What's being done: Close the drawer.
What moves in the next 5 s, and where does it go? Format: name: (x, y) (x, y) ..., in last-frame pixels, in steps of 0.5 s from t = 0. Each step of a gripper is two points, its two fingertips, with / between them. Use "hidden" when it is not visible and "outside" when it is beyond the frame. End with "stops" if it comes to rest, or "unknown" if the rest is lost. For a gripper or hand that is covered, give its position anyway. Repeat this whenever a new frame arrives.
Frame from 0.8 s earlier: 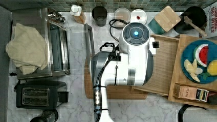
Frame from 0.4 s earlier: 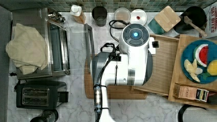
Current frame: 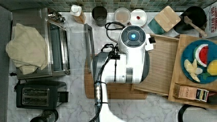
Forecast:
wooden drawer with black handle: (156, 64) (156, 64) (156, 64) (156, 64) (156, 64) (161, 65) (171, 67) (179, 68) (185, 69) (190, 70) (191, 70)
gripper: (129, 56)/(126, 54) (123, 50)/(121, 49) (120, 57)/(118, 56) (121, 62)/(119, 61) (123, 54)/(120, 53) (130, 56)/(127, 55) (139, 58)/(136, 57) (154, 61)/(151, 60) (164, 62)/(161, 62) stops

